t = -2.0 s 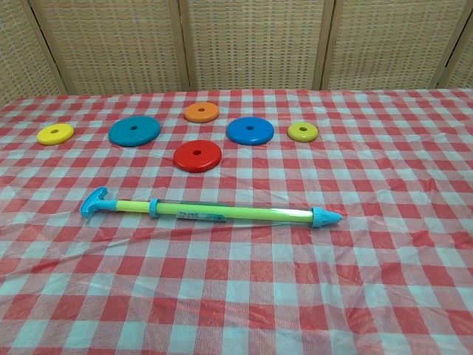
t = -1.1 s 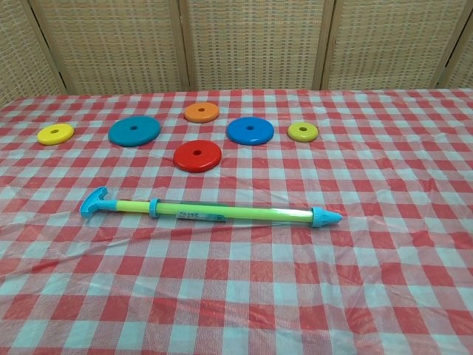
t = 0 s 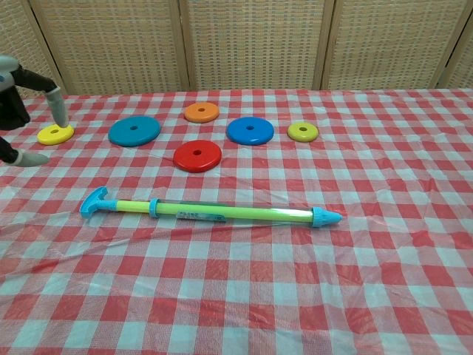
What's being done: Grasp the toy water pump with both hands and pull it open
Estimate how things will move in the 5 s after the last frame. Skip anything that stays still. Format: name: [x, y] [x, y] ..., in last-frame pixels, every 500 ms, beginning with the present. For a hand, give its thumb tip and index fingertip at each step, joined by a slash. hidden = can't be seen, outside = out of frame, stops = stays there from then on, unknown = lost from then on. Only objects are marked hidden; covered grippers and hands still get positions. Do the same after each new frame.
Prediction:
green and blue toy water pump: [211, 211] [211, 211] [211, 211] [211, 211] [211, 211] [212, 212] [208, 170] [203, 149] [217, 133] [237, 131] [237, 134]
left robot hand: [47, 159]/[64, 125] [110, 177]/[114, 160] [118, 195]/[123, 180] [122, 209]/[132, 197] [129, 216]/[134, 201] [129, 213]/[132, 201] [120, 178]/[120, 162] [120, 159]/[116, 143] [135, 145]/[131, 129] [151, 141]/[148, 125] [147, 147]/[146, 130]
right robot hand: outside outside outside outside outside outside outside [459, 195]/[442, 100] [397, 172]/[356, 79] [364, 157]/[330, 90] [351, 172]/[325, 123]

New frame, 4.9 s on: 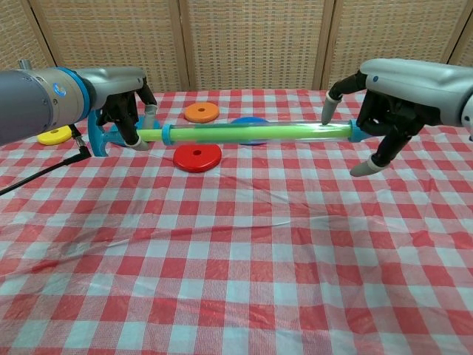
green and blue toy water pump: [236, 133] [238, 136] [237, 140] [234, 143] [238, 142] [245, 137] [253, 130] [261, 129] [264, 131] [263, 140] [248, 175]
left robot hand: [147, 147]/[146, 130] [148, 149]/[147, 132] [147, 151]/[145, 133] [144, 152]/[142, 135] [140, 152]/[138, 134] [127, 149]/[124, 131] [113, 148]/[110, 131] [102, 148]/[98, 130] [100, 149]/[95, 131] [95, 154]/[97, 132] [82, 170]/[111, 123]
right robot hand: [352, 172]/[324, 123] [350, 169]/[329, 126] [347, 165]/[334, 132] [346, 162]/[339, 138] [358, 159]/[351, 137] [385, 152]/[380, 131] [419, 137]/[415, 116] [446, 136]/[441, 116] [453, 138]/[449, 118] [462, 144]/[453, 118] [472, 166]/[449, 103]

